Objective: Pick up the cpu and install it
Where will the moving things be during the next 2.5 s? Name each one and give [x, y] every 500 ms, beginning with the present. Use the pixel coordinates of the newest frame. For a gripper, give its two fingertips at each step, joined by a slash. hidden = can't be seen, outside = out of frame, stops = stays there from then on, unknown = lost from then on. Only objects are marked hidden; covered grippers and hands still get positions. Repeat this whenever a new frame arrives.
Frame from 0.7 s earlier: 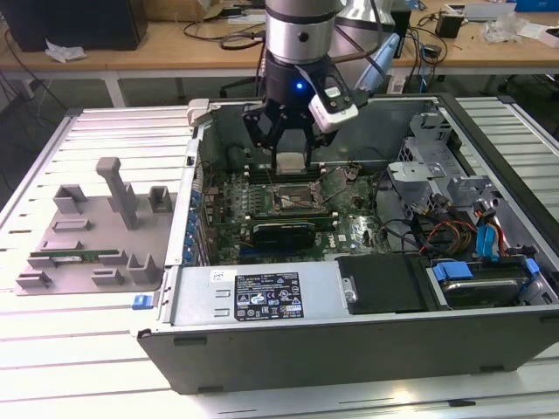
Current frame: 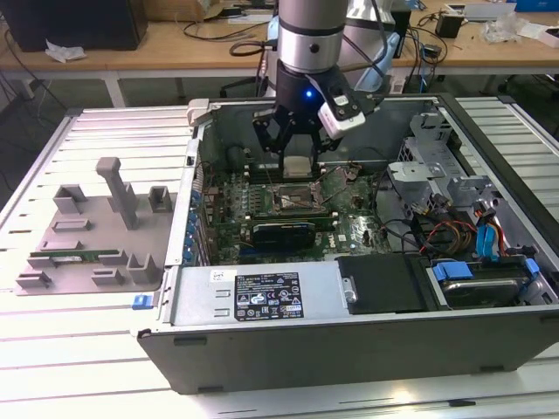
silver square CPU: [296, 165] [297, 169] [297, 172] [297, 176] stops
gripper: [312, 170]/[284, 170] [312, 173]/[285, 173] [311, 176]/[284, 176] [310, 179]/[284, 179] stops

